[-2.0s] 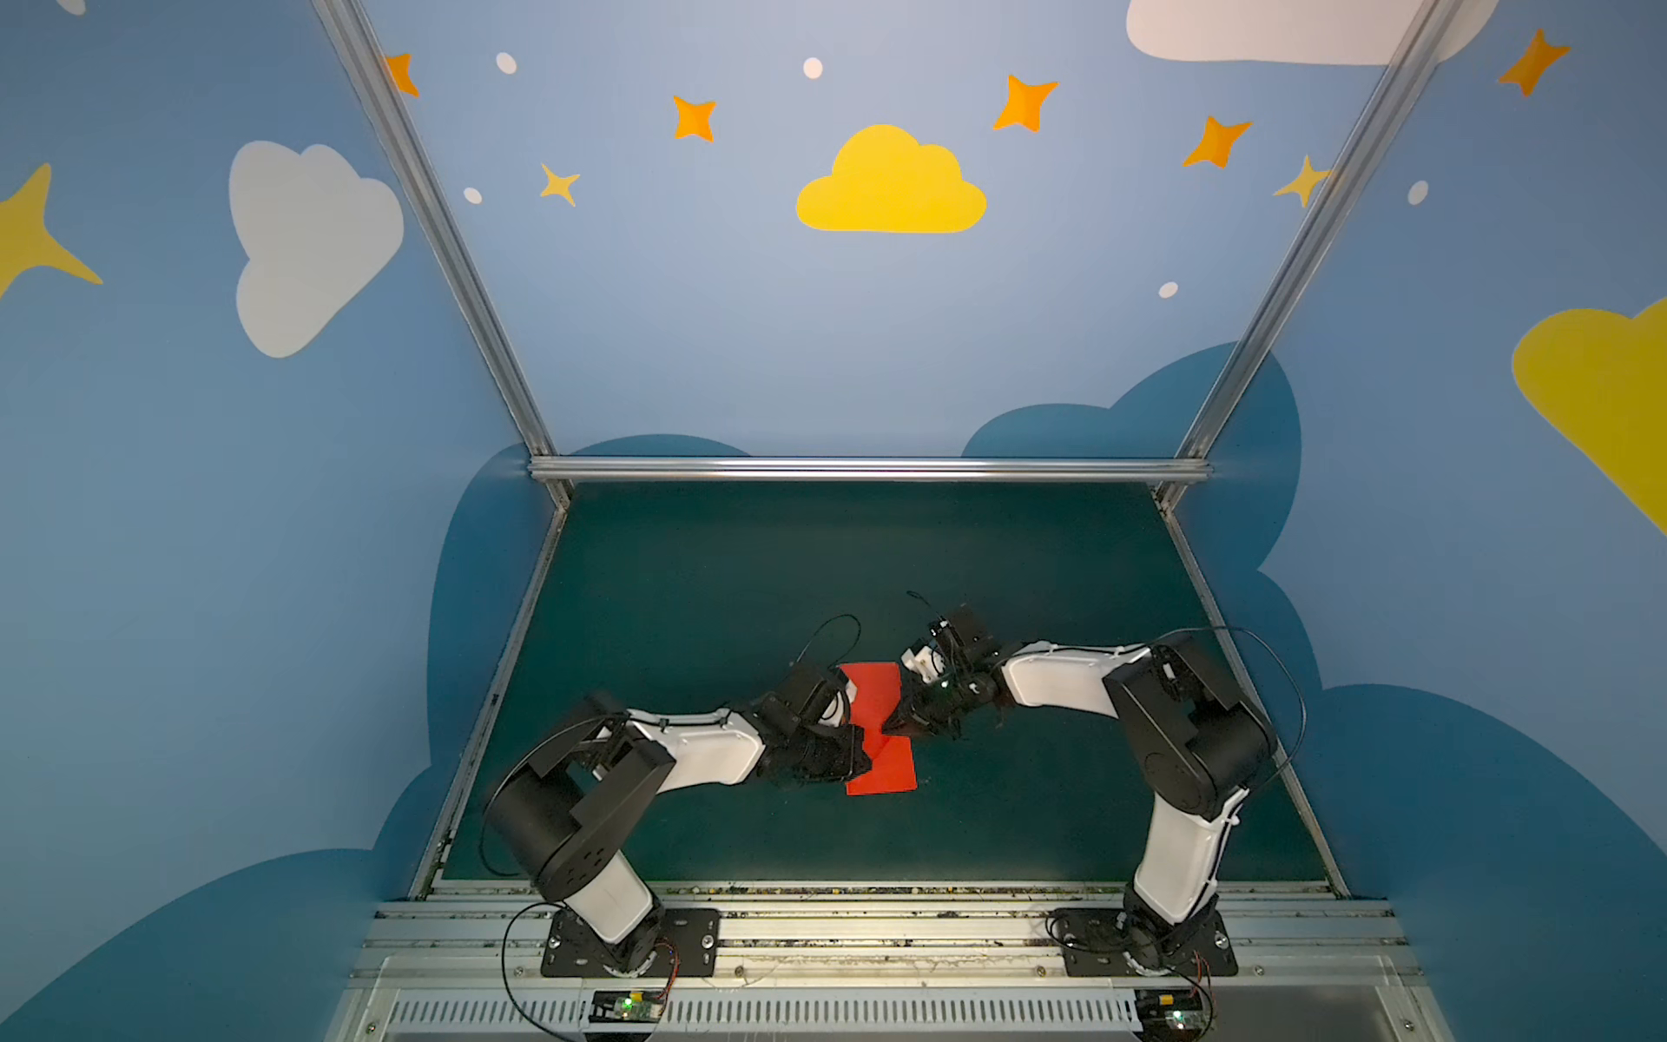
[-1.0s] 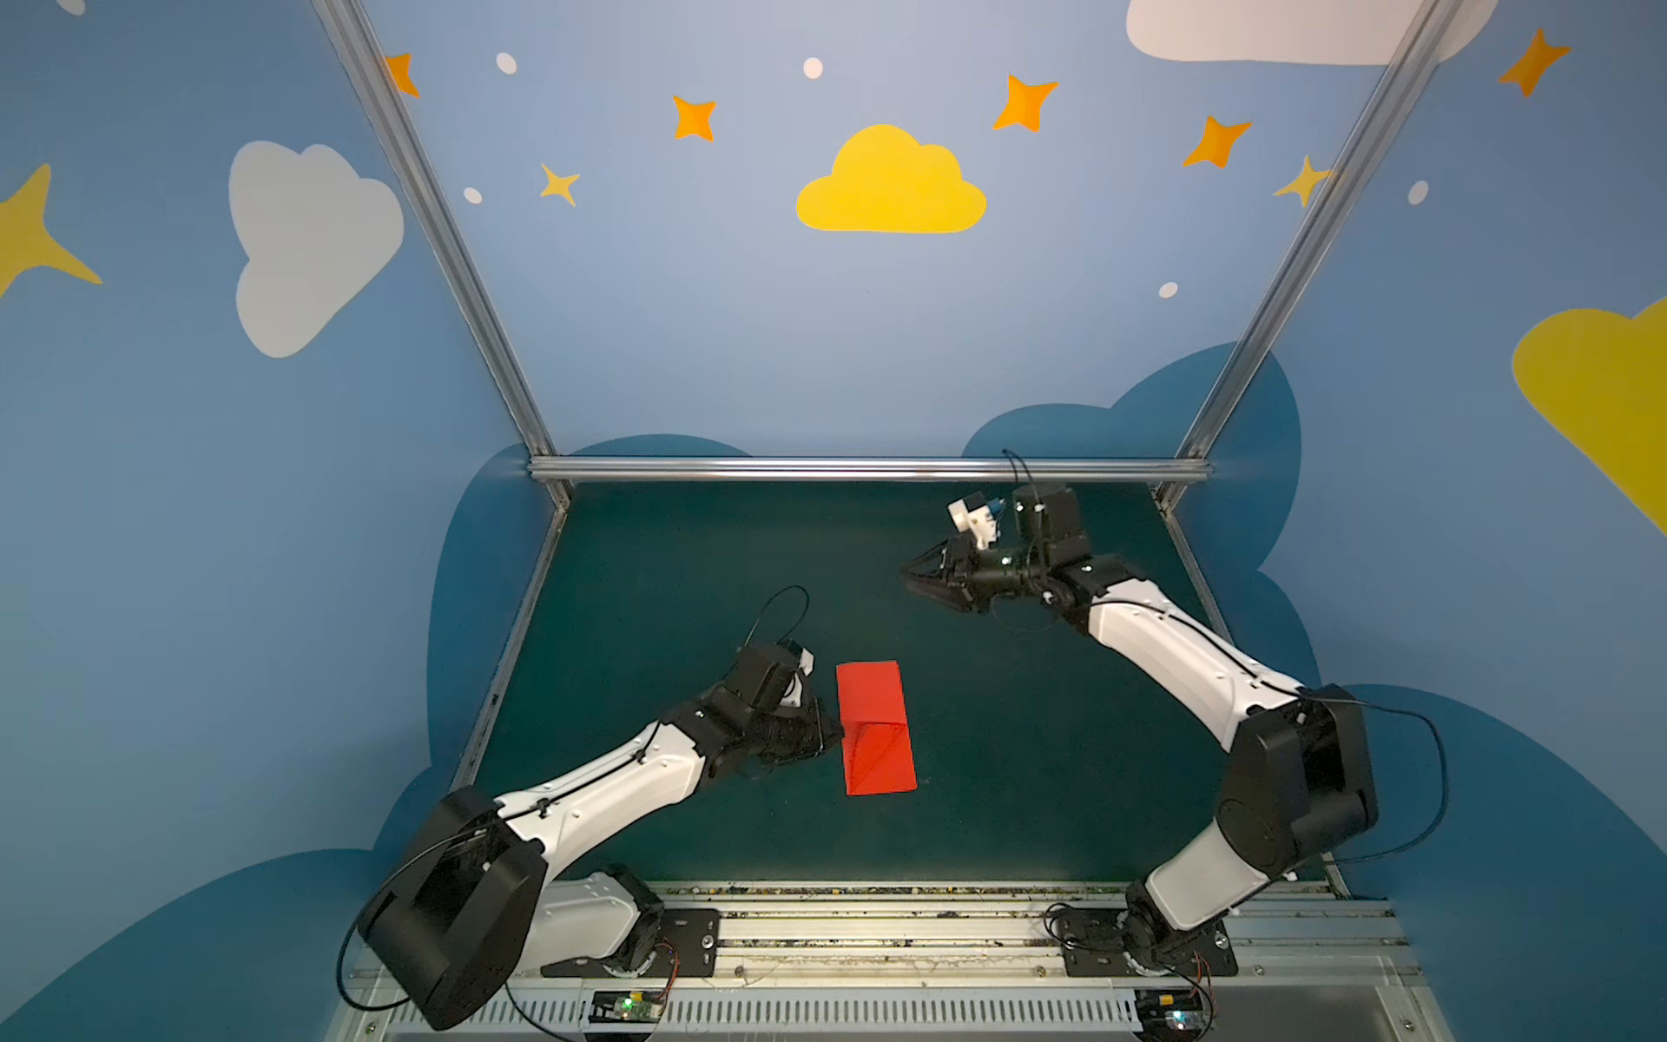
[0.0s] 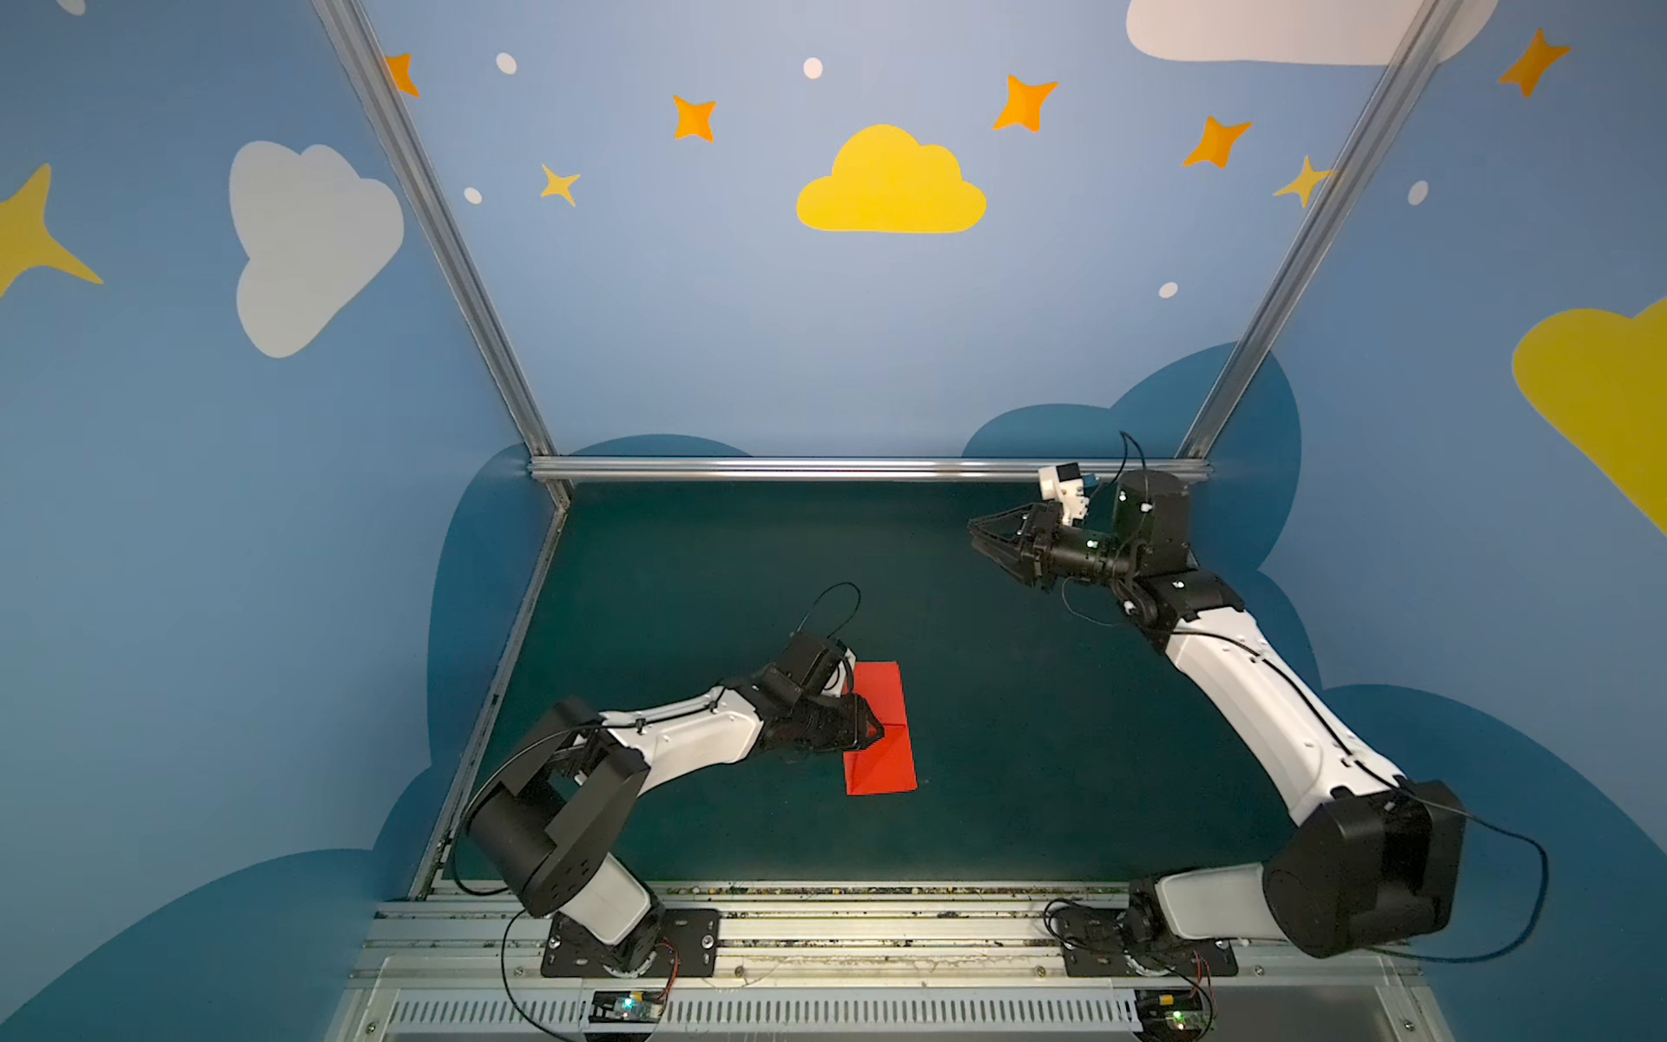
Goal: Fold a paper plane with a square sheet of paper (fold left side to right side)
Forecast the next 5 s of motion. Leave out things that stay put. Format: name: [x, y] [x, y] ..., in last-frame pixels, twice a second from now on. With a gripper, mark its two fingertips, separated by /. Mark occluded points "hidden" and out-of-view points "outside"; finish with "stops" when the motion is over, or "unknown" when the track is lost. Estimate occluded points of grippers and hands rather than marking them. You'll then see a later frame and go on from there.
left gripper: [883, 729]/[880, 735] [865, 683]/[862, 688] [857, 649]/[854, 654] [865, 654]/[862, 659] [870, 669]/[868, 675] [861, 681]/[857, 687] [906, 689]/[898, 699] [939, 690]/[914, 700] [909, 675]/[865, 683] [841, 657]/[802, 671] [822, 664]/[790, 680]
right gripper: [969, 524]/[972, 537] [956, 615]/[961, 623] [922, 709]/[925, 714] [906, 727]/[909, 732] [907, 727]/[910, 732] [919, 724]/[922, 730] [955, 713]/[959, 718] [987, 707]/[992, 712] [968, 721]/[974, 726] [898, 758]/[903, 763] [884, 776]/[889, 781]

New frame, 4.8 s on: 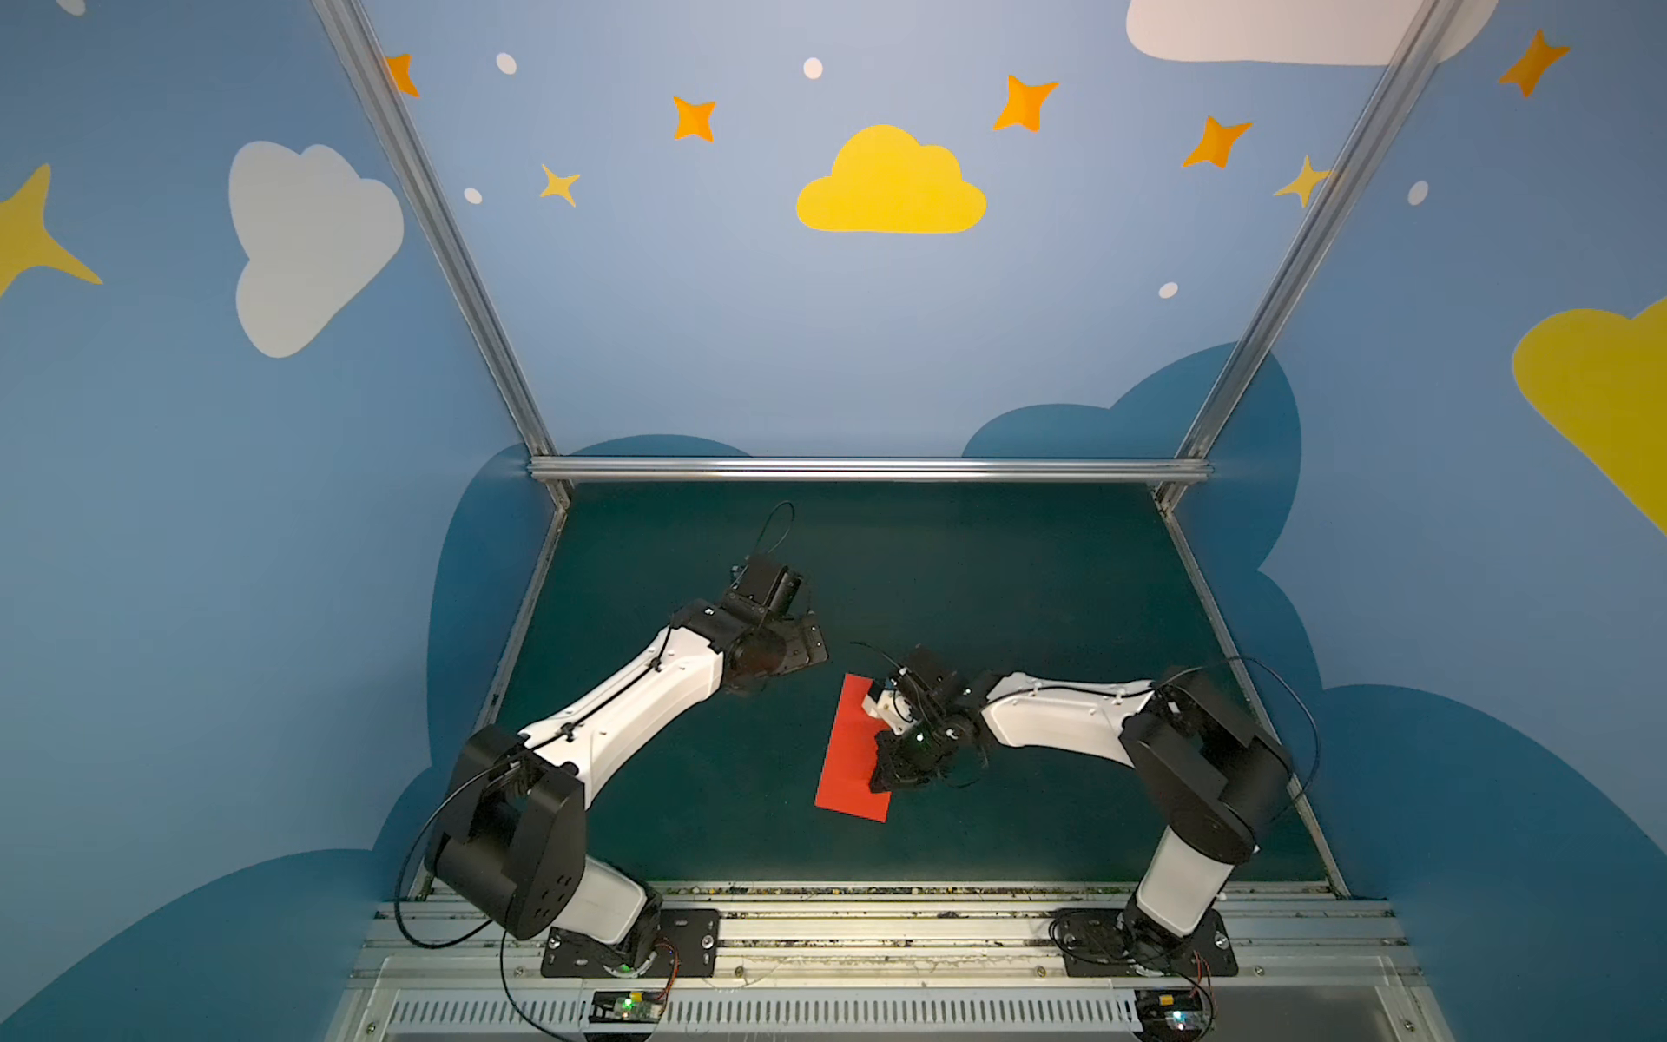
left gripper: [826, 654]/[789, 669] [815, 680]/[792, 696] [826, 693]/[815, 709] [842, 696]/[834, 710] [853, 702]/[848, 714] [845, 720]/[840, 729] [848, 728]/[843, 735] stops
right gripper: [870, 784]/[875, 789] [904, 763]/[909, 768] [917, 748]/[922, 753] [908, 729]/[913, 734] [899, 717]/[904, 722] [886, 734]/[891, 739] [884, 741]/[890, 746] [886, 746]/[891, 751] [888, 750]/[893, 755] [877, 750]/[882, 757] [863, 767]/[873, 783]

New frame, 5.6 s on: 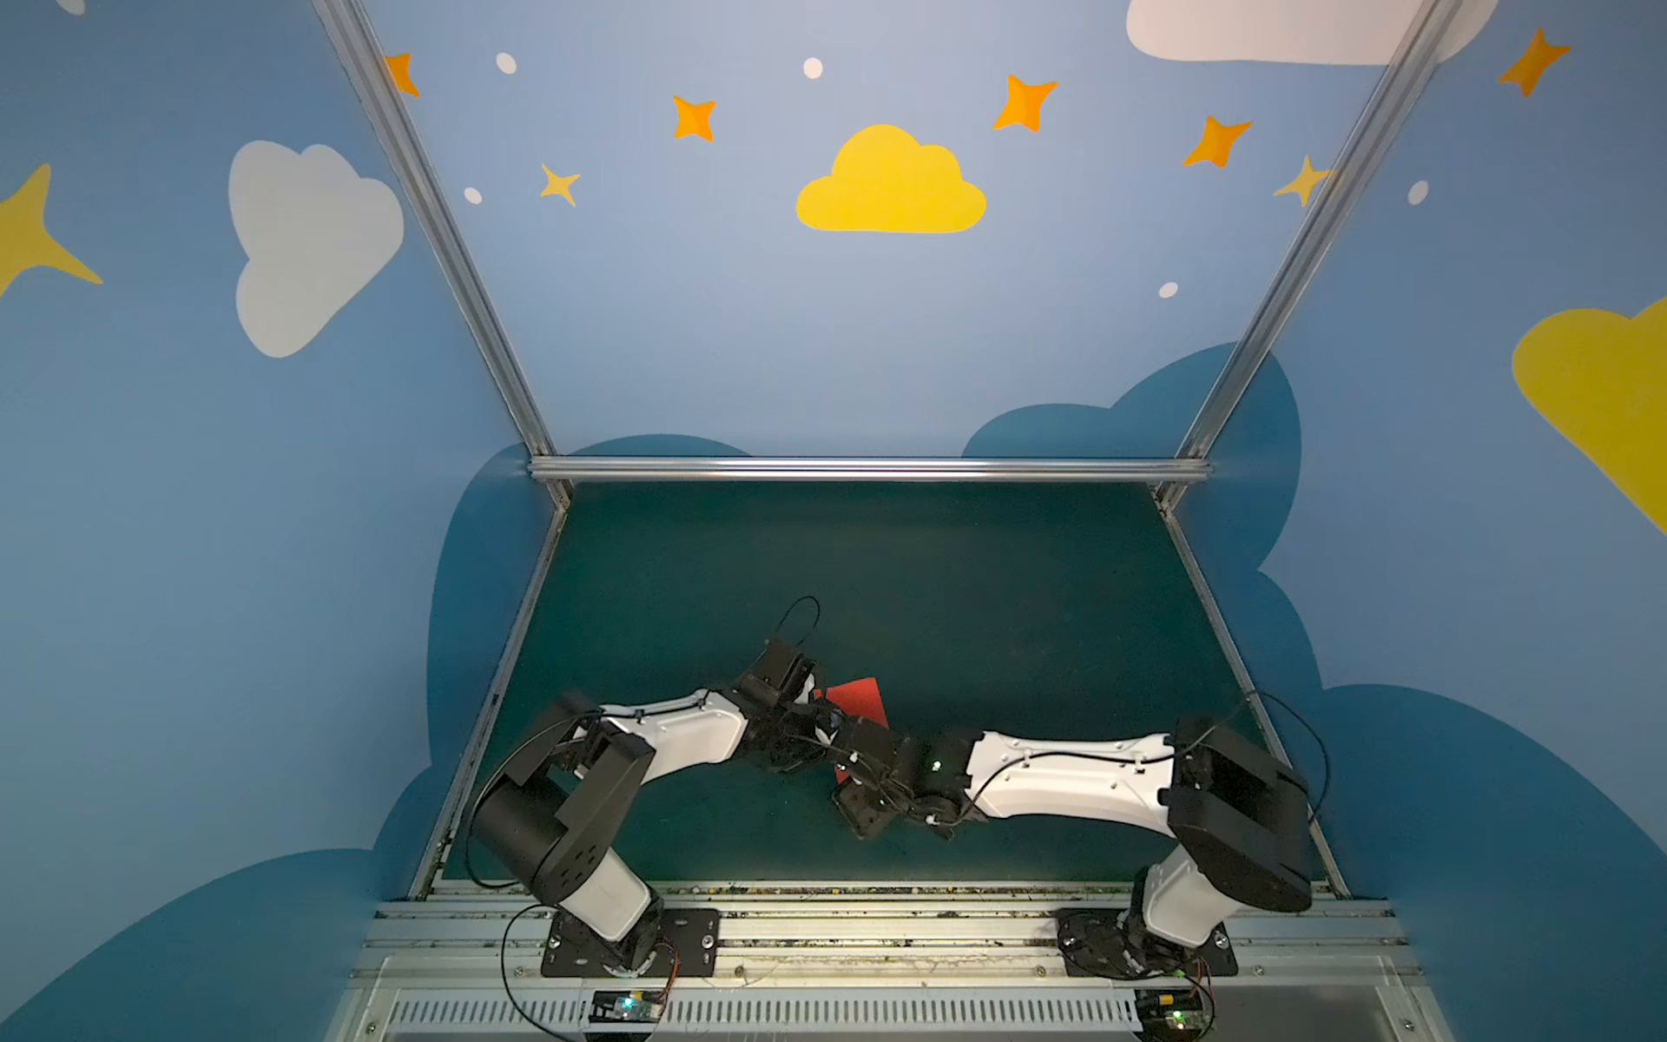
left gripper: [847, 742]/[844, 748] [847, 742]/[844, 748] [847, 742]/[844, 748] [847, 742]/[844, 748] [845, 739]/[842, 745] [842, 720]/[837, 727] [857, 685]/[854, 690] [862, 692]/[859, 697] [867, 699]/[864, 704] stops
right gripper: [844, 800]/[862, 834] [841, 800]/[860, 834] [844, 795]/[865, 831] [847, 788]/[868, 824] [850, 781]/[871, 817] [852, 779]/[872, 815] [852, 779]/[870, 815] [861, 775]/[877, 807] [870, 771]/[884, 799] [880, 765]/[893, 788] [893, 750]/[904, 766]

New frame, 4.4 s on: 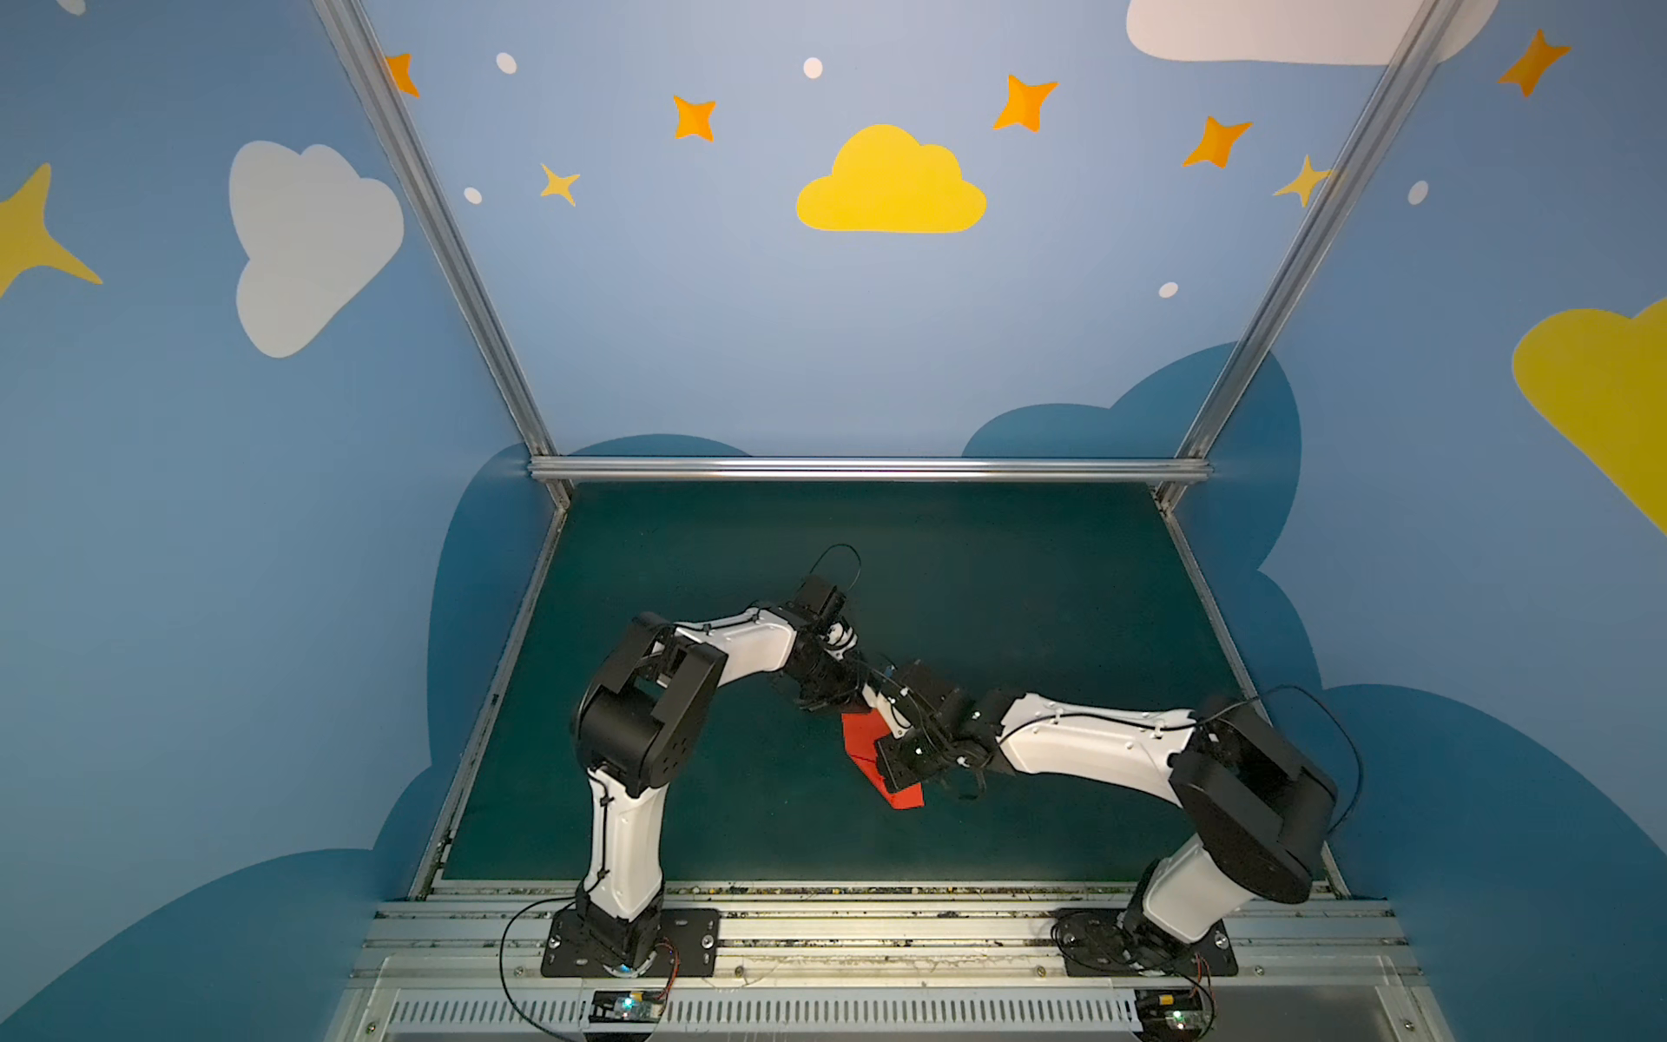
left gripper: [870, 703]/[867, 709] [870, 706]/[867, 711] [870, 706]/[867, 711] [870, 706]/[867, 711] [870, 706]/[867, 711] [870, 706]/[867, 711] [864, 684]/[861, 689] [873, 706]/[870, 711] [885, 745]/[882, 750] stops

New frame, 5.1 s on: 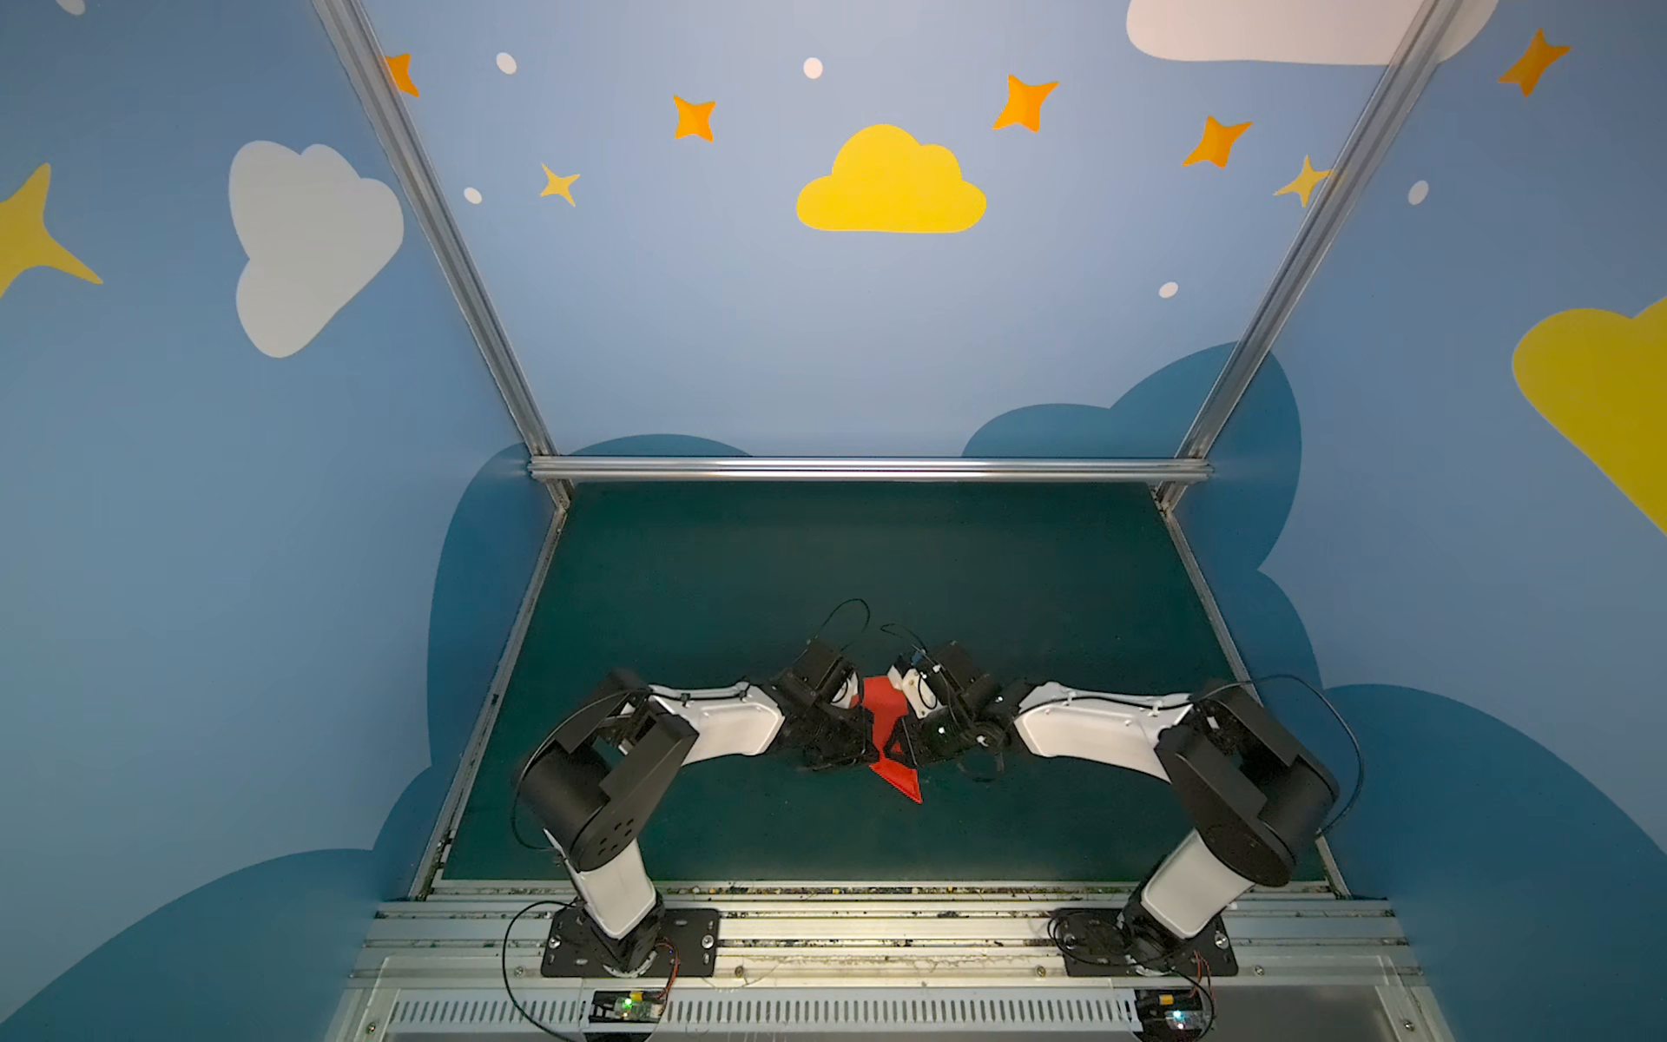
right gripper: [883, 750]/[901, 763] [890, 761]/[903, 772] [880, 767]/[893, 778] [878, 771]/[889, 779] [884, 776]/[893, 783] [894, 784]/[901, 791] [908, 796]/[913, 802] [936, 815]/[942, 820] [915, 788]/[920, 795] [903, 779]/[909, 787] [902, 779]/[907, 787]

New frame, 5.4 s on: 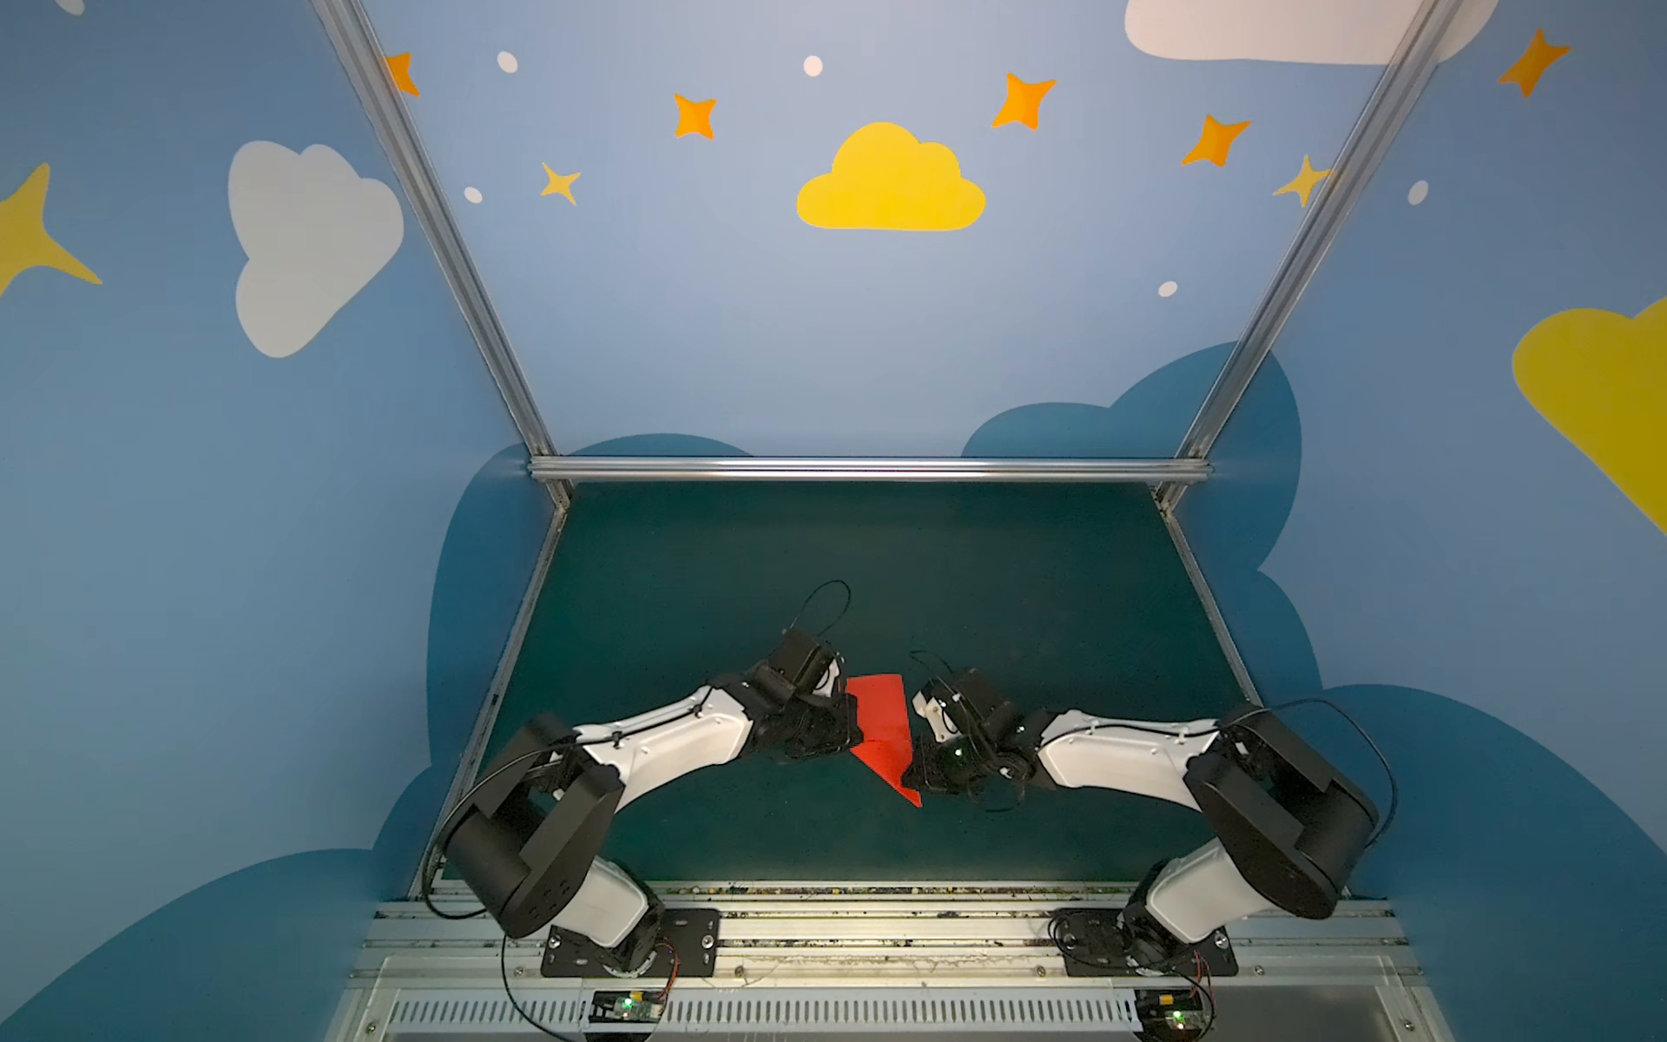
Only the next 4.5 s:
right gripper: [901, 779]/[906, 787] [901, 779]/[906, 787] [890, 766]/[896, 774] [903, 790]/[908, 796] [938, 805]/[943, 811] [929, 783]/[935, 788] [909, 752]/[914, 757] [901, 738]/[906, 743] stops

